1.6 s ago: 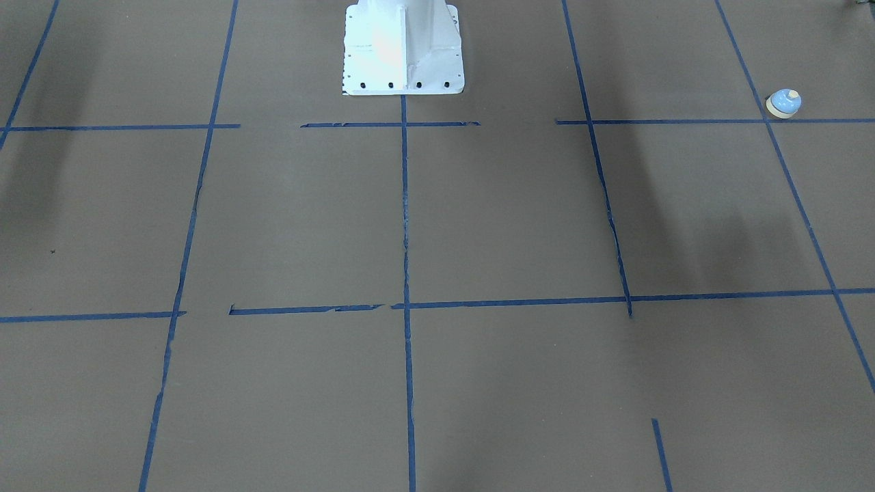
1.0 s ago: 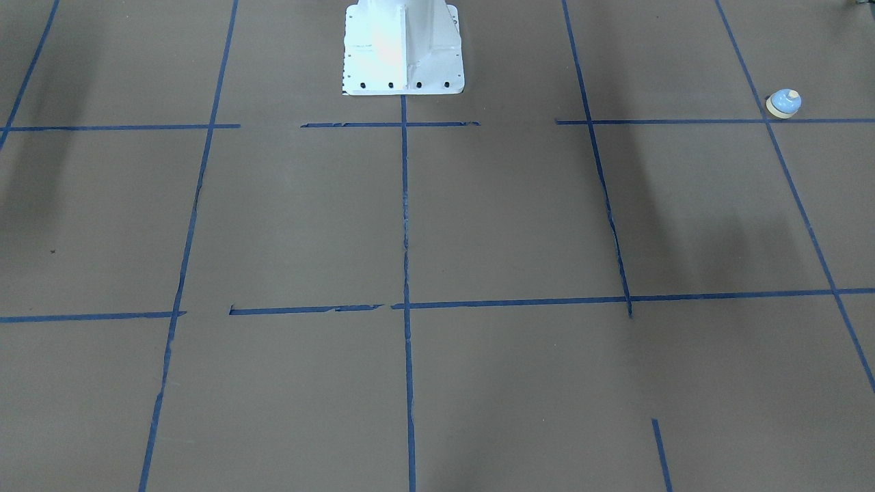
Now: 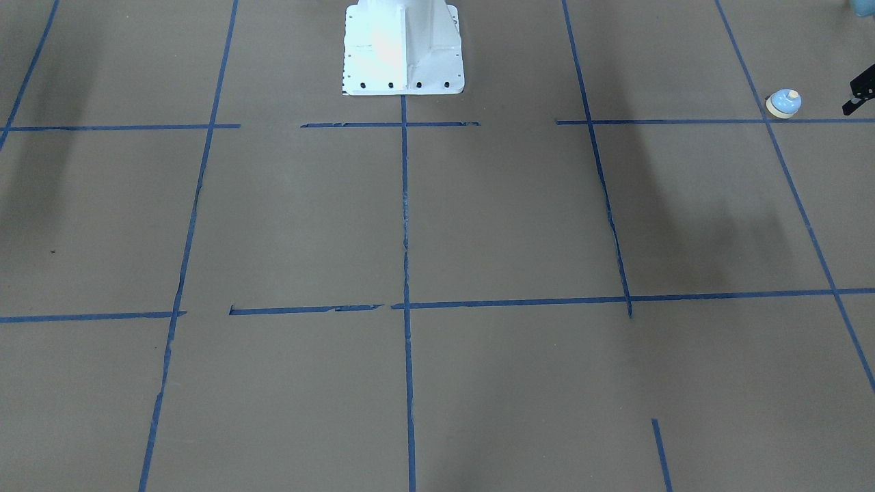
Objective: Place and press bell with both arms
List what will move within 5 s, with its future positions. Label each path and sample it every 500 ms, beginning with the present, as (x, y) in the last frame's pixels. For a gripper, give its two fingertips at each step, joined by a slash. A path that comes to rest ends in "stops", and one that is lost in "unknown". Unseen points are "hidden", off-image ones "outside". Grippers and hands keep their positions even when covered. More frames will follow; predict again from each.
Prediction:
small blue bell: (783, 104) (783, 104) (783, 104) (783, 104) (783, 104) (783, 104) (782, 105) (780, 107) (760, 125) (724, 159) (672, 192)
robot's left gripper: outside/(847, 113) (849, 110)/(806, 102) (826, 101)/(786, 92) (817, 98)/(778, 88) (814, 98)/(775, 89) (806, 106)/(767, 97) (805, 108)/(766, 99) (796, 108)/(767, 102) (786, 120)/(756, 115) (745, 158)/(715, 156) (687, 198)/(654, 198)

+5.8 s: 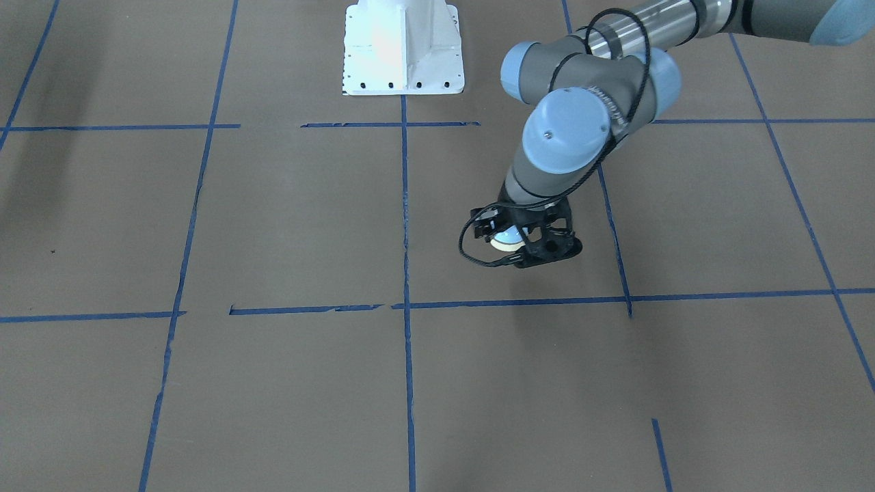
small blue bell: (507, 235) (464, 258) (421, 281) (410, 291) (414, 296) stops
robot's left gripper: (528, 229)/(492, 236) (446, 274)/(411, 284) (422, 282)/(389, 292) (428, 283)/(386, 295) (444, 296)/(394, 310) (505, 289)/(452, 298) (667, 269)/(612, 267) (854, 241)/(795, 236) outside outside outside
robot's right gripper: outside outside outside outside outside outside outside (1, 185)/outside (177, 207)/(117, 228) (306, 229)/(251, 246) (401, 258)/(376, 261)

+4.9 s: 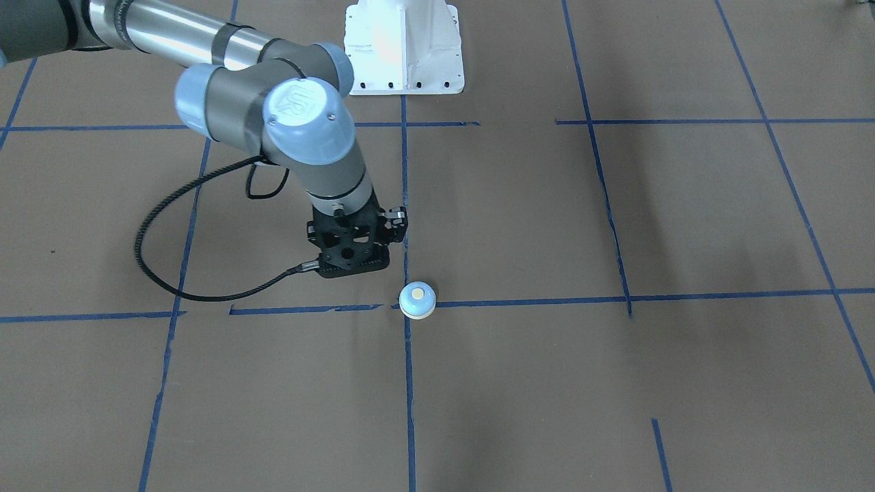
robot's right gripper: (387, 253)/(352, 259) (416, 274)/(416, 274) (413, 290)/(413, 290) (419, 299)/(419, 299) (419, 300)/(419, 300) (419, 297)/(419, 297) (434, 296)/(434, 296) (416, 311)/(381, 315) (263, 305)/(200, 320) (41, 273)/outside outside

